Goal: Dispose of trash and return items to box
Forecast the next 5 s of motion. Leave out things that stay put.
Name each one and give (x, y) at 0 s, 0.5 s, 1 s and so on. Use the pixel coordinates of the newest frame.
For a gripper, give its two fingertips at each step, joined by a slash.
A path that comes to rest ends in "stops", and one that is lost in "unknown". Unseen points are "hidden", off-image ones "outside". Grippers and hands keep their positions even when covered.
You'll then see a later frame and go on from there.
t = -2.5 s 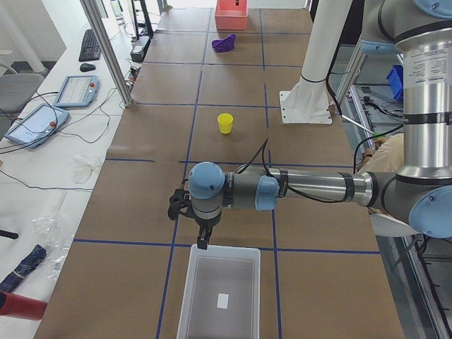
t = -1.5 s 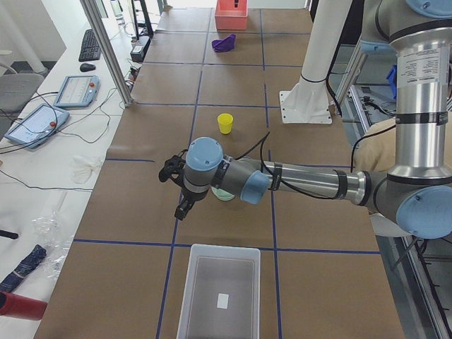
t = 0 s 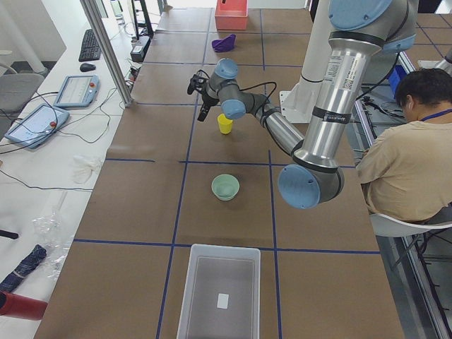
yellow cup: (225, 123) (225, 123) (223, 120) (220, 117) (198, 149) (187, 189) (199, 240) (212, 256) (225, 269) (228, 271) (231, 272)
left gripper: (200, 121)/(203, 120) (219, 128)/(224, 128) (220, 125)/(225, 125) (220, 120)/(224, 121) (191, 150)/(195, 149) (174, 188)/(178, 187) (181, 243)/(185, 240) (196, 263)/(200, 260) (211, 281)/(214, 277) (202, 268)/(205, 264) (193, 255)/(197, 251)

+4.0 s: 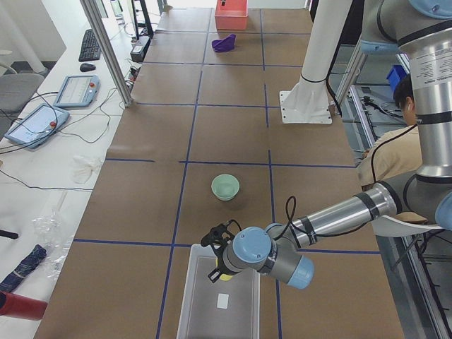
yellow cup: (225, 269) (228, 271) (230, 272) stops
purple cloth: (224, 44) (224, 44) (224, 44) (224, 44) (224, 44) (224, 43) (223, 42) (224, 32) (228, 11) (231, 3) (233, 8)
left gripper: (211, 282)/(215, 278) (202, 269)/(206, 265) (193, 256)/(197, 252) (184, 243)/(188, 239) (168, 221)/(172, 217) (158, 207)/(162, 203) (158, 206)/(161, 202) (157, 205)/(160, 201) (155, 202)/(158, 198) (160, 200)/(164, 196) (173, 199)/(176, 195)
right gripper: (222, 6)/(224, 6) (222, 8)/(224, 8) (222, 9)/(224, 9) (222, 10)/(225, 10) (227, 23)/(231, 23) (230, 31)/(235, 32) (229, 30)/(232, 31) (228, 30)/(230, 30) outside outside outside

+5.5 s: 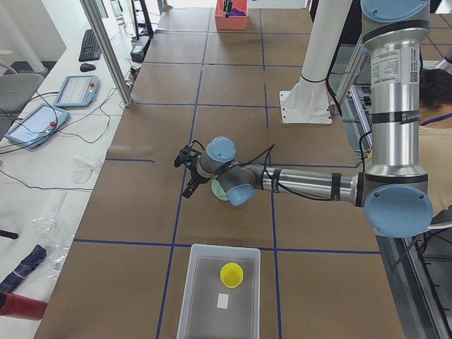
light green bowl: (225, 187) (225, 187) (225, 187) (220, 194) (214, 203) (208, 214) (207, 247) (207, 263) (208, 271) (209, 277) (208, 276)
left gripper: (185, 198)/(188, 194) (206, 205)/(208, 201) (215, 206)/(217, 201) (207, 210)/(209, 207) (194, 217)/(196, 213) (182, 225)/(185, 222) (179, 261)/(182, 258) (182, 281)/(185, 278) (186, 290)/(188, 286) (184, 285)/(185, 279) (173, 263)/(175, 257)

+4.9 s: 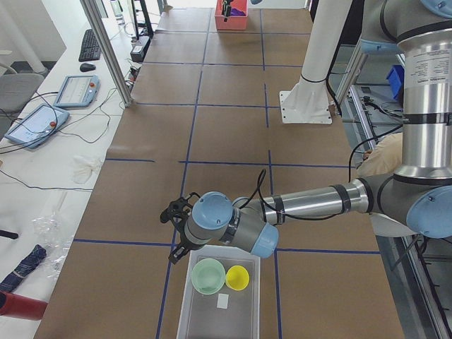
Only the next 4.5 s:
left gripper: (172, 263)/(174, 258) (179, 261)/(181, 255) (187, 258)/(188, 253) (193, 256)/(194, 251) (196, 256)/(198, 251) (200, 256)/(201, 251) stops
right gripper: (224, 21)/(227, 21) outside outside outside outside (235, 6)/(237, 6) stops

